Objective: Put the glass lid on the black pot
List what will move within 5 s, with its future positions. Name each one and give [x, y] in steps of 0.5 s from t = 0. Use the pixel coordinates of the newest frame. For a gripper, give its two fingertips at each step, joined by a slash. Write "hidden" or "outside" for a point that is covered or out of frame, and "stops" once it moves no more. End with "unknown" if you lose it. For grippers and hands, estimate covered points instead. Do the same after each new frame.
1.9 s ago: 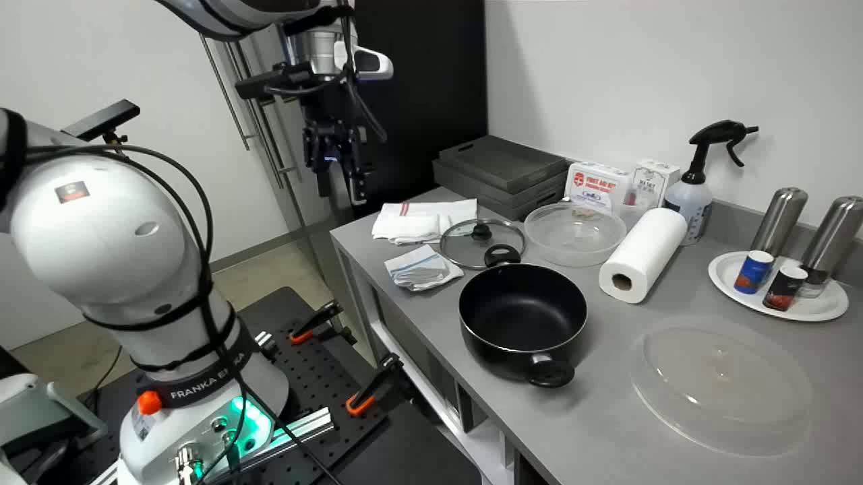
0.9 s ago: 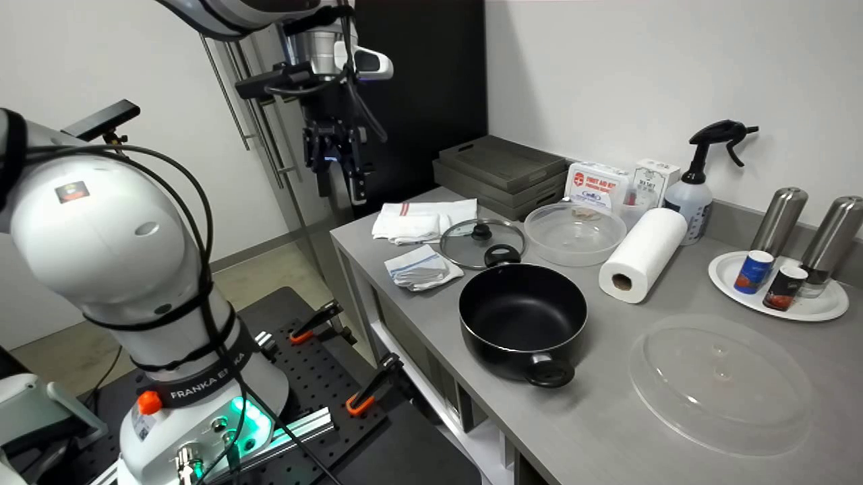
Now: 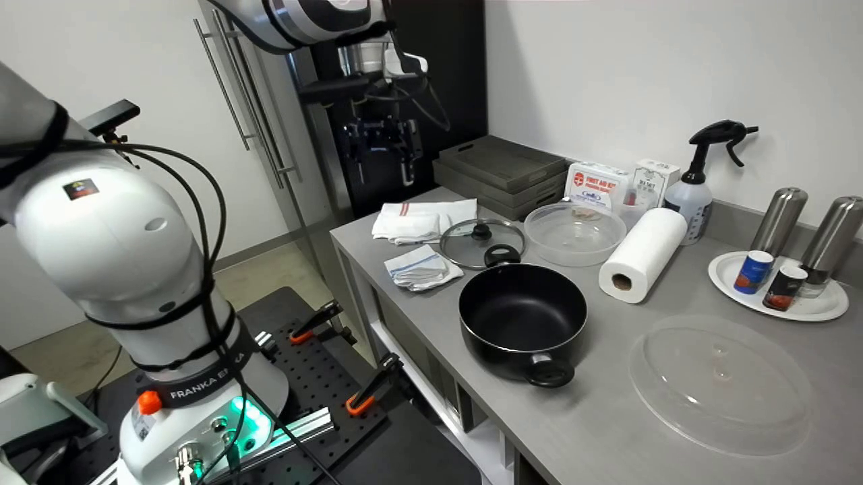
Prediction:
gripper: [410, 183]/[372, 183] [429, 168]/[391, 170] [442, 161]/[407, 165] [455, 157]/[423, 160] [479, 170]/[449, 172] [492, 188]/[462, 187] [495, 207]/[465, 204] [493, 225]/[464, 220] [491, 234]/[462, 229] stops

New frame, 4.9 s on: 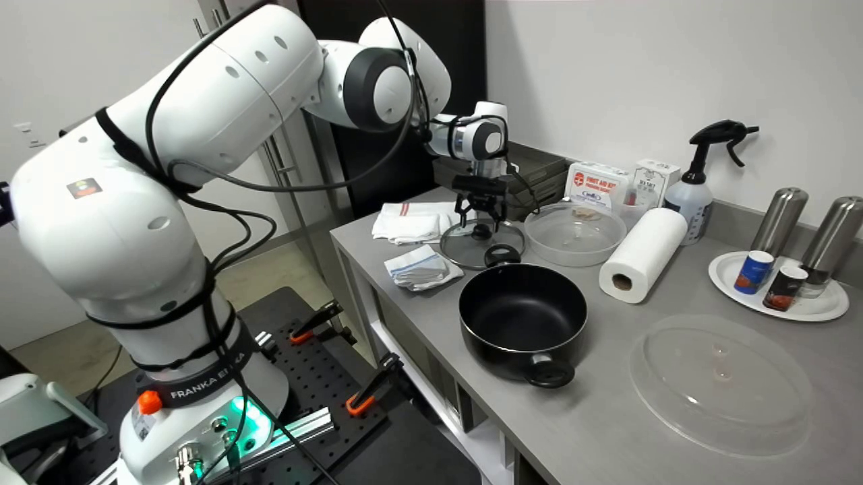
glass lid with black knob: [483, 243] [483, 242] [482, 239] [479, 230] [473, 211] [469, 193] [479, 187] [491, 197] [498, 216] [503, 234] [507, 248]
gripper: [494, 233]/[466, 228] [492, 235]/[474, 232] [492, 233]/[476, 230] [487, 222]/[472, 220] [480, 199]/[463, 200] [474, 180]/[457, 181] [485, 169]/[466, 170] [500, 182]/[480, 181] [508, 203]/[487, 198] [513, 222]/[493, 214] [517, 235]/[498, 226]

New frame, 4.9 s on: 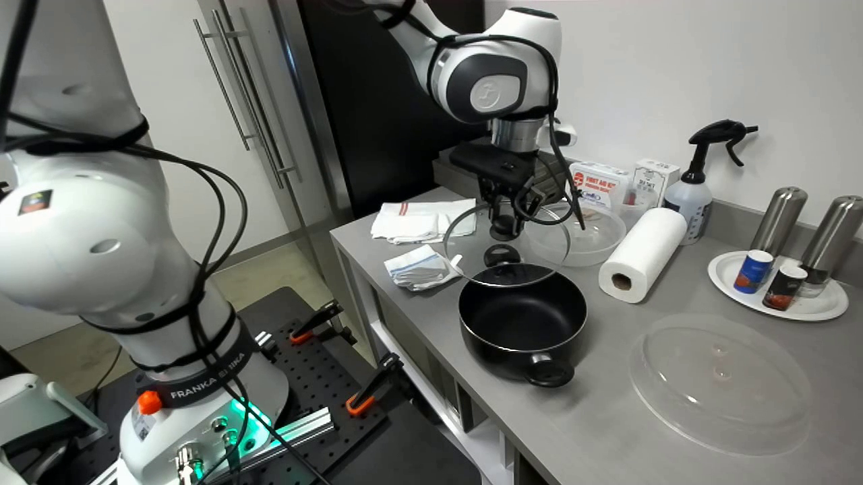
glass lid with black knob: [507, 244] [508, 258] [509, 273] [507, 286] [509, 293] [516, 295] [520, 298] [524, 300] stops
gripper: [517, 232]/[497, 223] [520, 246]/[501, 235] [521, 263]/[502, 251] [517, 275]/[498, 262] [516, 287]/[498, 275] [524, 285]/[506, 273] [532, 282]/[514, 271] [536, 290]/[518, 278] stops

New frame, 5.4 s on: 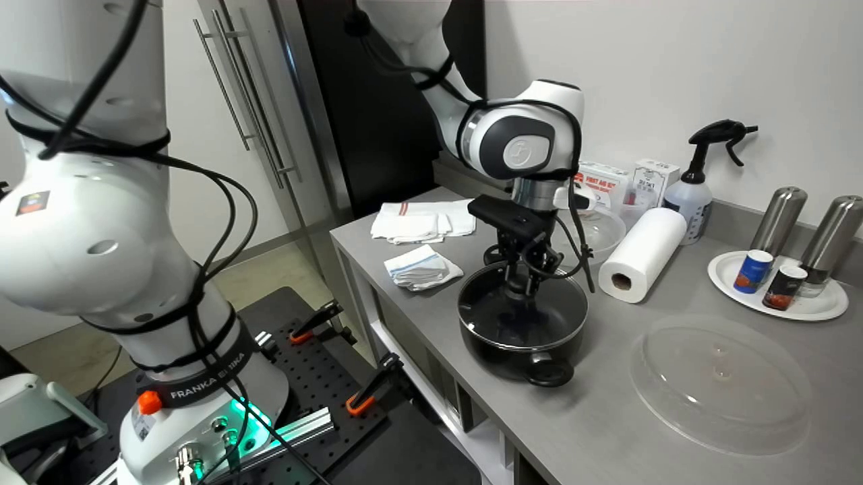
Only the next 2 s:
gripper: [531, 293]/[513, 281] [530, 293]/[511, 282] [532, 294]/[507, 278] [536, 293]/[502, 272] [536, 289]/[502, 268]

